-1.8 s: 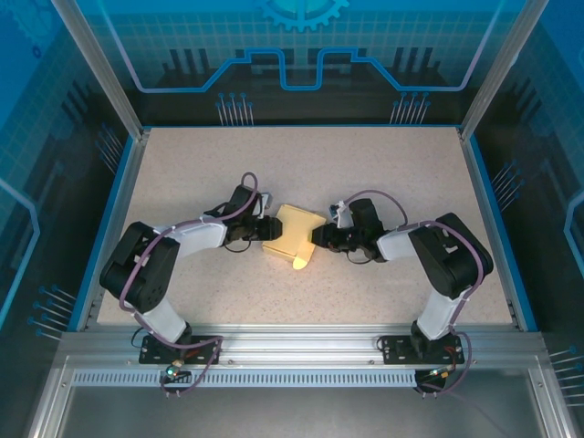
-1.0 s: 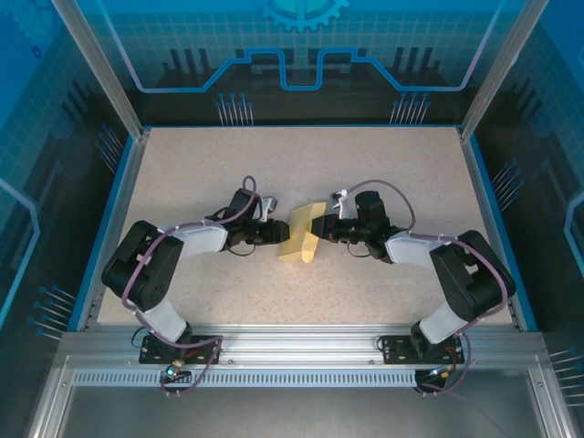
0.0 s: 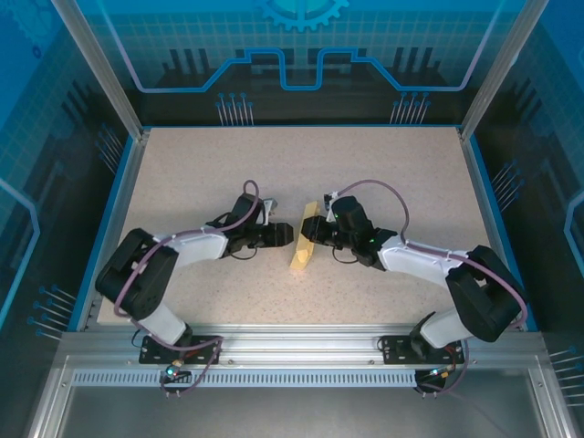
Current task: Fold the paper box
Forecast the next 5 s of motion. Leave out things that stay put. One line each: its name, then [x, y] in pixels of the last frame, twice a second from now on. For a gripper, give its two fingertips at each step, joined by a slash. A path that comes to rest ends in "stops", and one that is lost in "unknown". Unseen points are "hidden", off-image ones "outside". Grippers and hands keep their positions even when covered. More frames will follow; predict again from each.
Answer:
yellow paper box: [306, 236] [305, 236] [304, 236] [306, 234] [304, 227] [302, 220] [300, 222] [299, 223] [301, 221] [313, 227] [317, 234]
robot's left gripper: [276, 237]/[292, 236] [269, 242]/[290, 251] [284, 246]/[306, 261] [291, 242]/[307, 252] [289, 239]/[299, 246] [285, 226]/[292, 234] [279, 225]/[286, 233] [280, 226]/[286, 234] [282, 225]/[288, 233] [294, 225]/[298, 233] [297, 234]/[300, 243]
robot's right gripper: [302, 227]/[306, 228] [297, 225]/[301, 226] [297, 225]/[301, 226] [298, 224]/[301, 225] [306, 214]/[320, 216] [326, 186]/[340, 178] [319, 193]/[326, 179] [320, 196]/[324, 187] [322, 192]/[322, 192] [340, 203]/[340, 203] [345, 217]/[346, 217]

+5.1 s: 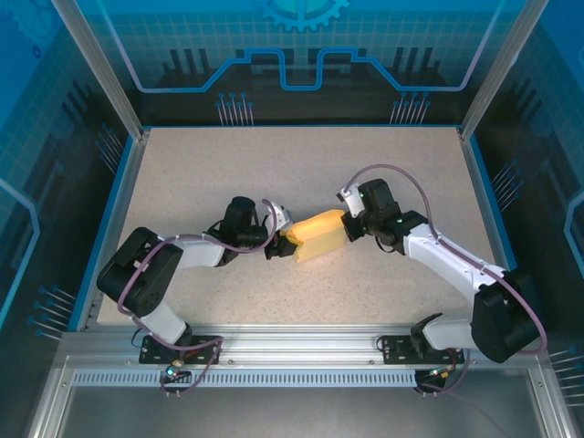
robot's left gripper: [298, 233]/[301, 243] [296, 228]/[302, 241] [290, 224]/[299, 240] [282, 226]/[292, 235] [285, 229]/[288, 231] [288, 228]/[288, 228] [293, 226]/[293, 226] [294, 229]/[294, 229] [294, 229]/[294, 229] [297, 230]/[297, 230] [298, 232]/[298, 232]
robot's right gripper: [346, 218]/[346, 217] [348, 221]/[348, 221] [346, 224]/[346, 224] [345, 224]/[346, 224] [346, 224]/[346, 224] [345, 226]/[345, 225] [347, 226]/[348, 225] [348, 228]/[349, 228] [348, 228]/[349, 228] [346, 223]/[359, 217] [343, 220]/[357, 216]

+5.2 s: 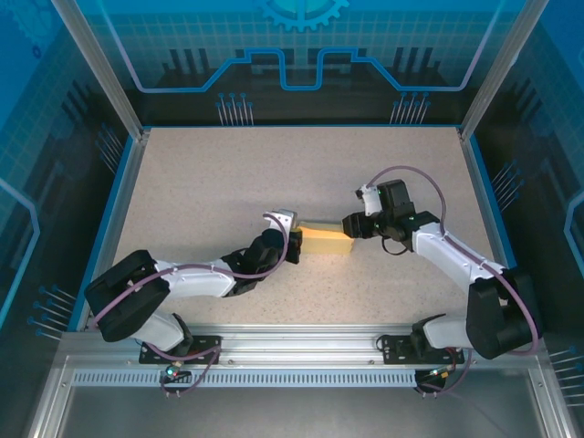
yellow paper box: [325, 237] [325, 238] [325, 238] [325, 238] [325, 239] [325, 234] [323, 225] [321, 216] [318, 212] [316, 217] [318, 225]
robot's left gripper: [298, 232]/[298, 232] [291, 236]/[303, 240] [282, 222]/[300, 226] [287, 225]/[301, 227] [290, 228]/[301, 229] [290, 228]/[301, 229] [288, 229]/[300, 230] [292, 220]/[299, 219] [288, 200]/[296, 199] [286, 224]/[295, 223] [276, 223]/[292, 222]
robot's right gripper: [345, 225]/[357, 222] [345, 226]/[355, 224] [345, 225]/[356, 224] [345, 225]/[357, 223] [345, 227]/[358, 225] [349, 234]/[358, 234] [350, 230]/[353, 230] [340, 210]/[348, 212] [333, 186]/[342, 188] [334, 225]/[344, 225] [351, 217]/[369, 215]

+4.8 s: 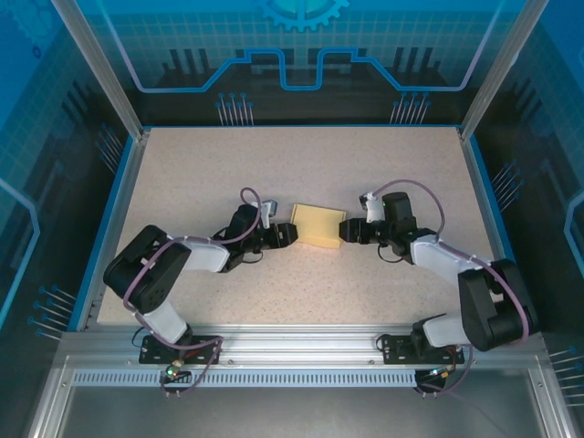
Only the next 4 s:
robot's left gripper: [285, 233]/[297, 231] [241, 203]/[267, 205] [190, 204]/[224, 201] [192, 210]/[224, 211] [190, 203]/[221, 204] stops
robot's right gripper: [339, 228]/[351, 227] [378, 201]/[413, 199] [402, 203]/[438, 208] [389, 210]/[422, 211] [383, 206]/[415, 204] [379, 207]/[410, 204] stops

